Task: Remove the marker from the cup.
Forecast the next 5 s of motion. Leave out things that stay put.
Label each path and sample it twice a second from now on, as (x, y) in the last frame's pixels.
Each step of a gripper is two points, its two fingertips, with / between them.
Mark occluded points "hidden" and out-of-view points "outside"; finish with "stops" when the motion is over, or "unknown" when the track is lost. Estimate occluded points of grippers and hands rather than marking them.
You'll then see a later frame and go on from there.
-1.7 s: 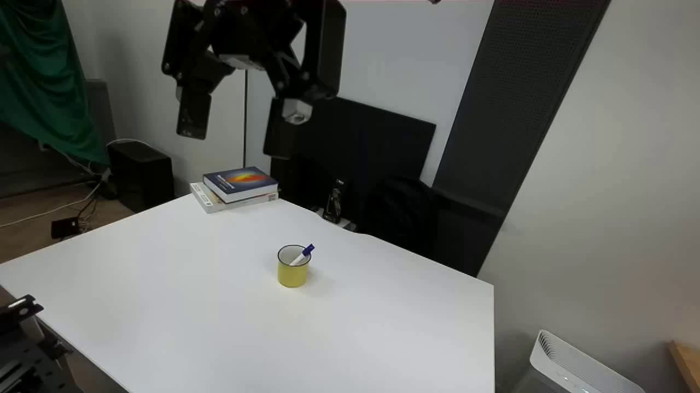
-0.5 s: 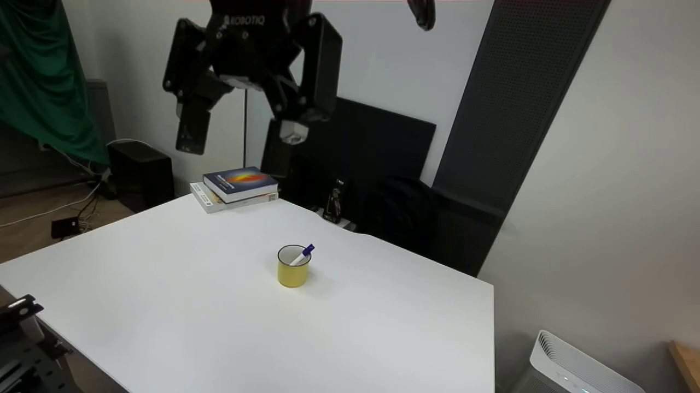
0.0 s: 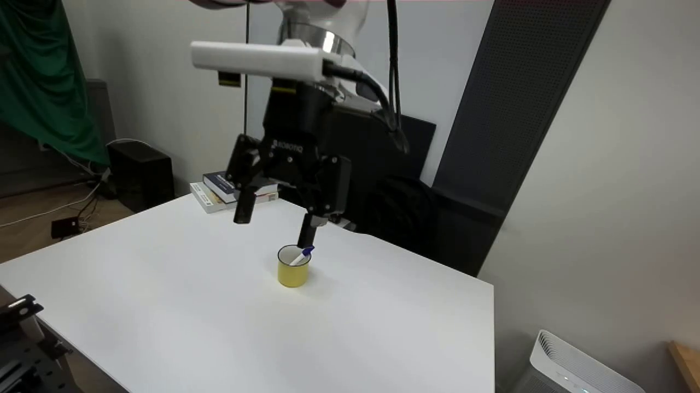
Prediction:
gripper: (304, 243)/(247, 222) (329, 244)/(288, 226) (333, 238)/(300, 222) (329, 246)/(301, 230) (324, 246)/(300, 229) (325, 256)/(303, 238) (320, 265)/(300, 247) (326, 253)/(307, 236) (326, 252)/(307, 234) (325, 255)/(306, 237) (321, 263)/(302, 245)

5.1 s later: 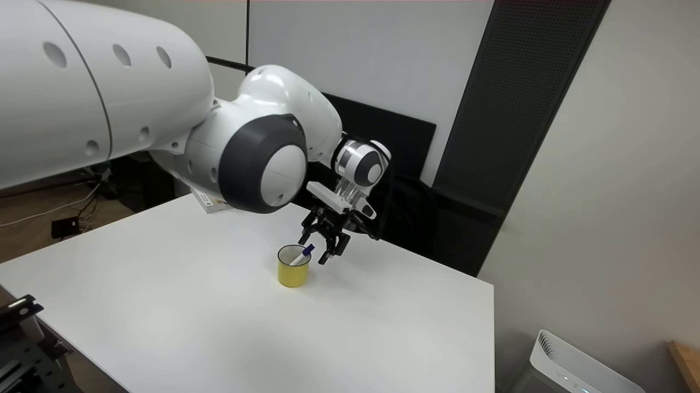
white marker with blue cap: (297, 259) (297, 259) (297, 259) (297, 259) (297, 259) (297, 259) (299, 255) (302, 247) (302, 239) (286, 236) (257, 241)
gripper: (320, 263)/(302, 246) (321, 261)/(304, 243) (318, 258)/(301, 240) (311, 258)/(302, 249) (317, 260)/(302, 244) (316, 259)/(305, 247) (311, 257)/(307, 253) (314, 250)/(309, 246) (317, 229)/(312, 225) (302, 227)/(297, 223) (272, 233)/(267, 229)

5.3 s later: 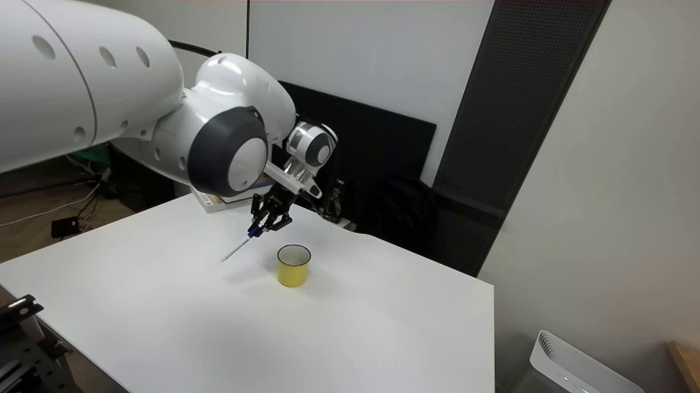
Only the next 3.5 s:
white marker with blue cap: (241, 246) (232, 253) (233, 257) (235, 264) stops
gripper: (256, 237)/(251, 233) (248, 245)/(243, 241) (248, 251)/(244, 246) (251, 254)/(243, 247) (258, 258)/(240, 241) (269, 242)/(249, 224) (287, 231)/(265, 216) (306, 224)/(284, 212)

